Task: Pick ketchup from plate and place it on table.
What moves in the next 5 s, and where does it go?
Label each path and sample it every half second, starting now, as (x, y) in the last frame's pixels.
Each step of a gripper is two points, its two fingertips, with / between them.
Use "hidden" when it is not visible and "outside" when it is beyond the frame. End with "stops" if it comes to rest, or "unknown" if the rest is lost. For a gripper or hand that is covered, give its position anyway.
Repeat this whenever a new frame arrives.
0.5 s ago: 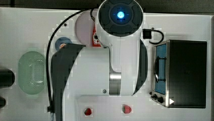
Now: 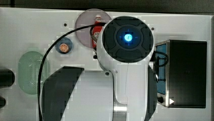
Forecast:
gripper: (120, 72)/(103, 56) (115, 56)/(100, 42) (112, 53)/(97, 47) (110, 43)/(96, 41) (107, 35)/(94, 34) (107, 34)/(94, 33) (104, 32)/(96, 32) (105, 36)/(96, 36) (111, 27)/(99, 26) (125, 40)/(112, 37) (122, 63)/(111, 61)

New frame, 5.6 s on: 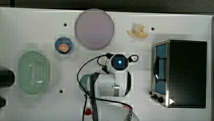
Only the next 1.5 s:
gripper: (119, 73)/(109, 71) (121, 67)/(108, 64) (124, 51)/(110, 42) (129, 39)/(112, 24)

